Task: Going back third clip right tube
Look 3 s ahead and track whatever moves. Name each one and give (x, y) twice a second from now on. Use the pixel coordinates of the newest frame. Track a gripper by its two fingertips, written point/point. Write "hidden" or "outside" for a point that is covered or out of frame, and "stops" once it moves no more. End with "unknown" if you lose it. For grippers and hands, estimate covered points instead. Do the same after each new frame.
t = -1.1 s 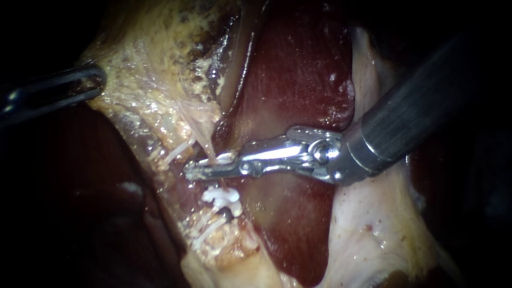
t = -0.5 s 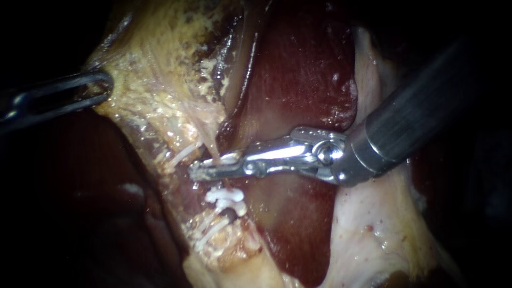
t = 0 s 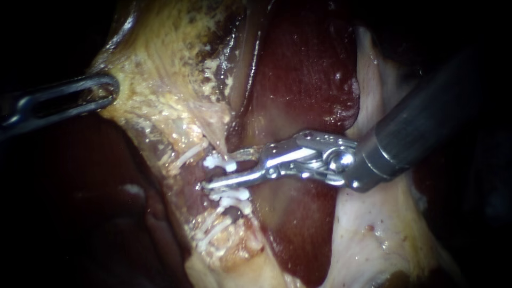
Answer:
white surgical clip: (220, 163) (221, 163) (220, 166) (225, 162) (229, 162) (244, 163) (261, 163)
yellowish gallbladder with tubes: (177, 86) (177, 86) (177, 86) (181, 87) (190, 88) (210, 93) (232, 98)
left gripper: (118, 83)/(116, 92) (118, 84)/(116, 93) (118, 84)/(117, 93) (121, 85)/(120, 93) (131, 87)/(129, 96) (171, 89)/(170, 99) (218, 89)/(218, 99)
right gripper: (211, 158)/(205, 186) (209, 160)/(203, 192) (207, 164)/(201, 202) (242, 148)/(243, 189) (287, 136)/(293, 188) (306, 136)/(313, 190) (309, 134)/(316, 188)

